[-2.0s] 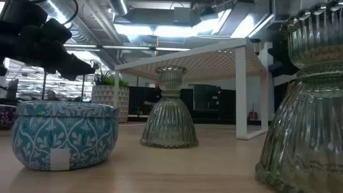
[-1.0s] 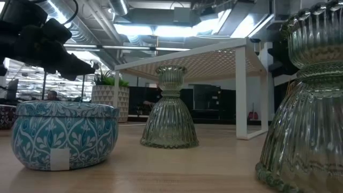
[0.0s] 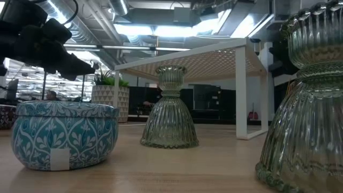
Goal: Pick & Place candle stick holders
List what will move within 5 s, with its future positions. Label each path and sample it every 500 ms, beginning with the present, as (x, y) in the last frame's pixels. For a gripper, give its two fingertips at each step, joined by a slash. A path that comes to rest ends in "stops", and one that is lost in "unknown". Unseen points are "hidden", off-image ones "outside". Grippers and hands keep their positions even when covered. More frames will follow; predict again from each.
robot's right gripper: (298, 18)/(270, 46) outside/(271, 15) outside outside outside outside outside outside outside outside outside/(166, 18)

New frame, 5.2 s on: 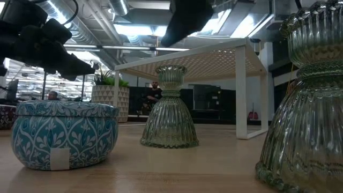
ribbed green glass candlestick holder: (170, 109) (170, 109) (178, 110) (184, 109) (178, 105) (158, 82) (170, 42) (194, 7) (221, 12) (225, 26) (228, 32)
robot's right gripper: (183, 1)/(167, 39) (191, 45)/(171, 65) (193, 67)/(179, 72) (188, 69)/(185, 71) (186, 66)/(184, 67) (167, 38)/(167, 40) outside outside outside (234, 9)/(234, 10) (249, 32)/(249, 32)

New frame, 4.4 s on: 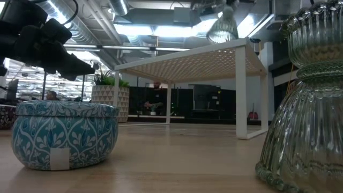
ribbed green glass candlestick holder: (224, 25) (227, 31) (230, 38) (234, 44) (235, 45) stops
robot's right gripper: (228, 4)/(228, 4) (251, 32)/(251, 32) (243, 34)/(243, 34) (239, 34)/(238, 34) (237, 34)/(236, 34) (237, 34)/(236, 34) (238, 33)/(235, 33) (241, 14)/(237, 16) outside outside outside

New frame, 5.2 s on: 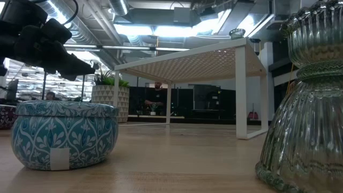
robot's right gripper: outside outside outside outside outside outside outside outside outside outside outside/(322, 10)

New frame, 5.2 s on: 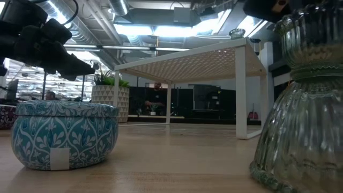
ribbed green glass candlestick holder: (320, 108) (281, 106) (236, 84) (172, 57) (115, 2) hidden (217, 0) (223, 26) (227, 36) (228, 36) (234, 39)
robot's right gripper: outside/(313, 21) (291, 13)/(287, 19) outside (194, 12)/(194, 13) outside outside outside (228, 1)/(228, 2) (227, 18)/(227, 18) (229, 15)/(229, 15) (228, 10)/(228, 14)

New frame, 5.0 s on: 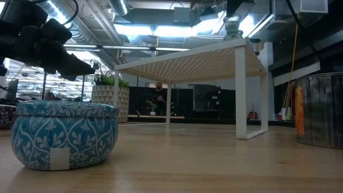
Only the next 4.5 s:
robot's right gripper: (228, 10)/(228, 14) outside (229, 6)/(229, 7) (225, 28)/(225, 28) (225, 35)/(225, 35) (229, 37)/(229, 37) (225, 28)/(225, 28) outside outside outside/(188, 0)

